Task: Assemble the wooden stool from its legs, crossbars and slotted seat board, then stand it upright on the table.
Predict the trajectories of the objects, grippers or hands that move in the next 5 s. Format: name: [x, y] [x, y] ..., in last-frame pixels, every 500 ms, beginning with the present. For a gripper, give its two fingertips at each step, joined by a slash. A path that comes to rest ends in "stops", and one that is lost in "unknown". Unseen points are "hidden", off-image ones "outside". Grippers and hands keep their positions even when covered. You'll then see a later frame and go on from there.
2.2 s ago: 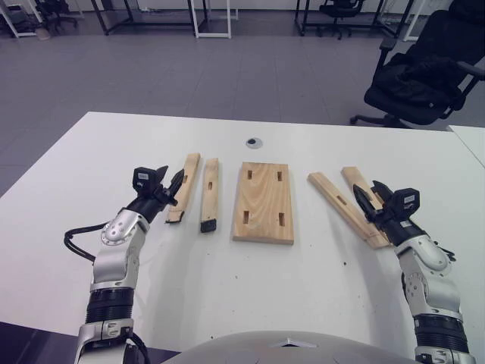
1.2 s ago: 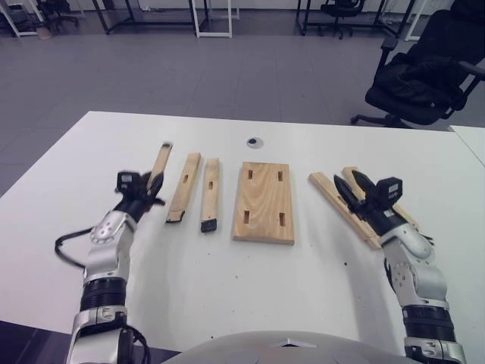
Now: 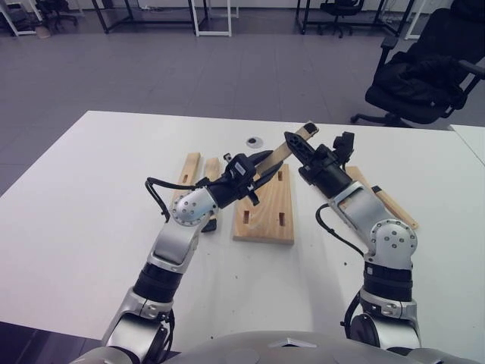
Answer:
short wooden crossbar with black tip: [285, 150] [348, 175] [359, 181] [357, 185] [356, 188] [357, 187] [356, 187] [342, 176] [313, 158] [284, 159] [261, 187]
plain wooden leg: [349, 210] [349, 210] [349, 210] [350, 211] [351, 212] [350, 212] [348, 212] [329, 196] [290, 170] [253, 166] [217, 176]
left gripper: [273, 151]/[283, 161] [246, 146]/[263, 158] [241, 145]/[259, 158] [242, 147]/[260, 161] [243, 151]/[261, 164] [243, 150]/[261, 163] [242, 152]/[261, 166] [247, 148]/[260, 156] [253, 140]/[260, 140] [235, 143]/[244, 140] [198, 155]/[207, 151]
right gripper: [285, 133]/[293, 135] [342, 162]/[349, 162] [351, 170]/[358, 169] [349, 176]/[356, 174] [347, 179]/[354, 177] [338, 194]/[356, 190] [339, 210]/[357, 202] [326, 205]/[342, 193] [292, 184]/[308, 170] [277, 195]/[292, 178] [297, 217]/[313, 202]

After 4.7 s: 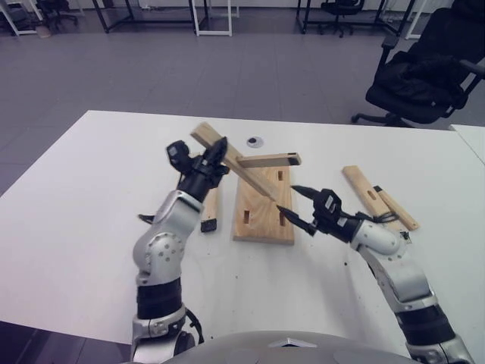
short wooden crossbar with black tip: [269, 160] [255, 205] [261, 205] [263, 201] [260, 201] [249, 199] [263, 196] [274, 196] [276, 196] [289, 160] [246, 50]
plain wooden leg: [236, 163] [205, 185] [210, 181] [217, 179] [214, 179] [206, 180] [227, 175] [244, 176] stops
slotted wooden seat board: [264, 202] [264, 202] [264, 202] [265, 204] [264, 203] [254, 202] [266, 199] [275, 198] stops
left gripper: [217, 141]/[226, 137] [186, 165]/[195, 160] [194, 162]/[205, 157] [203, 157]/[217, 153] [198, 158]/[211, 154] [191, 160]/[204, 156] [217, 158]/[235, 155] [231, 151]/[264, 153] [199, 116]/[240, 126] [178, 94]/[205, 85] [231, 38]/[246, 31]
right gripper: [276, 206]/[291, 187] [311, 225]/[328, 212] [281, 213]/[297, 196] [267, 212]/[273, 196] [303, 213]/[307, 209] [280, 227]/[284, 223] [290, 202]/[294, 198] [285, 189]/[291, 182] [279, 201]/[287, 190] [295, 173]/[304, 164] [258, 79]/[272, 64]

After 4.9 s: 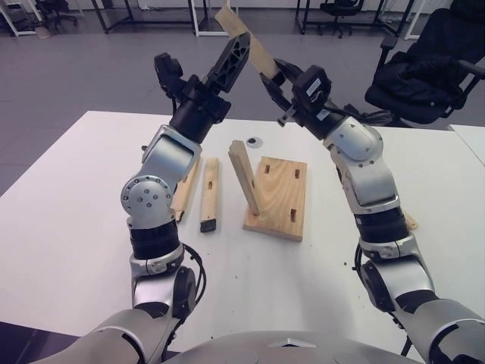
short wooden crossbar with black tip: [249, 45] [234, 72] [234, 79] [194, 132] [182, 165] [187, 172] [186, 172] [188, 174] [200, 180] [204, 185] [204, 186]
wooden leg with black tip: [209, 195] [209, 195] [209, 195] [209, 195] [209, 195] [209, 195] [200, 197] [193, 200] [201, 206] [206, 211] [207, 210]
left gripper: [233, 39]/[249, 33] [222, 34]/[233, 26] [221, 55]/[232, 49] [182, 118]/[190, 112] [170, 154]/[177, 150] [176, 161]/[182, 157] [177, 161]/[184, 158] [181, 162]/[191, 161] [191, 180]/[207, 179] [199, 194]/[217, 202] [198, 207]/[215, 216]
right gripper: [260, 74]/[274, 59] [249, 102]/[262, 86] [251, 108]/[262, 89] [291, 133]/[312, 117] [301, 156]/[324, 142] [294, 167]/[315, 153] [291, 169]/[312, 155] [294, 170]/[315, 155] [295, 168]/[315, 152] stops

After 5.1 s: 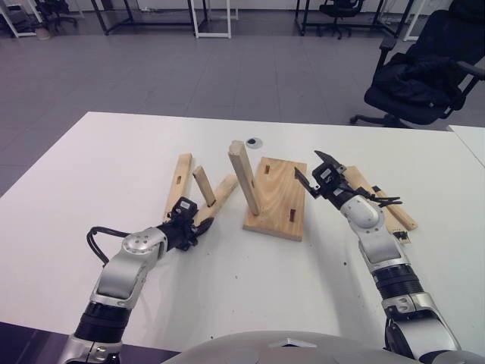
short wooden crossbar with black tip: [204, 186] [211, 101] [222, 56] [235, 68] [278, 97] [318, 134] [314, 158] [312, 172] [309, 176] stops
plain wooden leg: [245, 177] [245, 177] [245, 177] [245, 177] [245, 177] [245, 176] [245, 177] [263, 178] [274, 179] stops
wooden leg with black tip: [208, 210] [232, 124] [254, 78] [266, 87] [302, 118] [340, 155] [345, 175] [350, 179] [349, 176] stops
slotted wooden seat board: [276, 199] [276, 199] [276, 199] [276, 199] [276, 199] [276, 199] [276, 199] [287, 196] stops
left gripper: [197, 210]/[214, 218] [213, 136]/[232, 146] [229, 95]/[248, 108] [237, 101]/[255, 116] [220, 112]/[241, 129] [208, 141]/[231, 157] [223, 186]/[241, 198] [238, 202]/[256, 214] [251, 145]/[276, 161] [257, 106]/[284, 127] [261, 102]/[286, 129]
right gripper: [294, 167]/[314, 151] [281, 74]/[297, 69] [279, 23]/[292, 24] [286, 38]/[297, 39] [324, 85]/[334, 86] [364, 130]/[374, 130] [363, 147]/[374, 149] [361, 150]/[373, 153] [355, 149]/[369, 153] [350, 151]/[365, 155] [350, 153]/[365, 156]

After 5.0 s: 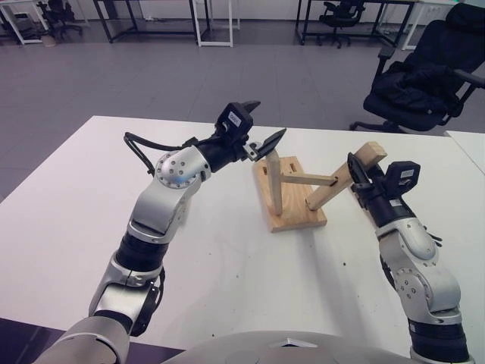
short wooden crossbar with black tip: [308, 179] [309, 179] [309, 179] [313, 177] [317, 176] [320, 175] [320, 176] [323, 179] [324, 178] [320, 175] [317, 175]
plain wooden leg: [275, 180] [276, 180] [276, 180] [280, 179] [285, 178] [287, 179] [289, 180] [291, 181] [291, 181] [287, 179] [285, 176]
wooden leg with black tip: [346, 177] [346, 177] [346, 176] [351, 174] [355, 172] [354, 169] [353, 170] [357, 174] [359, 171] [357, 167] [356, 166]
slotted wooden seat board: [287, 193] [287, 193] [287, 193] [290, 191] [293, 189] [292, 189] [292, 189] [296, 190] [297, 190] [295, 187] [294, 186]
left gripper: [261, 102]/[286, 129] [262, 99]/[288, 128] [263, 98]/[289, 128] [271, 96]/[296, 128] [278, 95]/[303, 128] [283, 96]/[306, 129] [285, 98]/[308, 131] [288, 97]/[313, 130] [288, 94]/[313, 127] [278, 94]/[303, 128] [253, 113]/[280, 138]
right gripper: [350, 153]/[365, 156] [350, 153]/[366, 157] [334, 156]/[360, 161] [324, 170]/[334, 164] [313, 184]/[308, 166] [302, 181]/[299, 169] [303, 183]/[301, 171] [305, 193]/[300, 182] [305, 189]/[298, 170] [298, 149]/[304, 128] [294, 139]/[311, 125]

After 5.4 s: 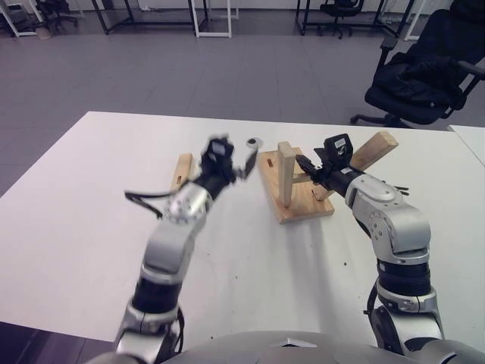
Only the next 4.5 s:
short wooden crossbar with black tip: [317, 176] [316, 175] [302, 173] [285, 171] [300, 191] [284, 210] [279, 214] [279, 208] [275, 199] [268, 201]
plain wooden leg: [286, 174] [283, 172] [267, 168] [247, 164] [265, 185] [245, 204] [238, 207] [239, 200] [236, 190] [230, 190]
wooden leg with black tip: [355, 167] [354, 167] [340, 166] [324, 165] [339, 184] [329, 203] [324, 207] [323, 202] [318, 196] [309, 199]
slotted wooden seat board: [293, 185] [293, 185] [293, 187] [293, 190] [281, 202] [273, 214] [271, 218] [272, 214] [269, 210] [266, 209]
left gripper: [227, 136]/[258, 148] [237, 158]/[266, 179] [226, 155]/[255, 171] [210, 144]/[238, 154] [233, 113]/[266, 132] [199, 153]/[233, 162] [188, 162]/[222, 163] [186, 151]/[223, 152] [182, 140]/[219, 140] [160, 158]/[189, 170]
right gripper: [296, 156]/[314, 149] [411, 53]/[432, 52] [385, 93]/[407, 87] [324, 168]/[347, 154] [340, 183]/[367, 169] [326, 176]/[348, 166] [333, 171]/[357, 164] [343, 158]/[371, 149] [339, 149]/[368, 138] [321, 167]/[342, 154]

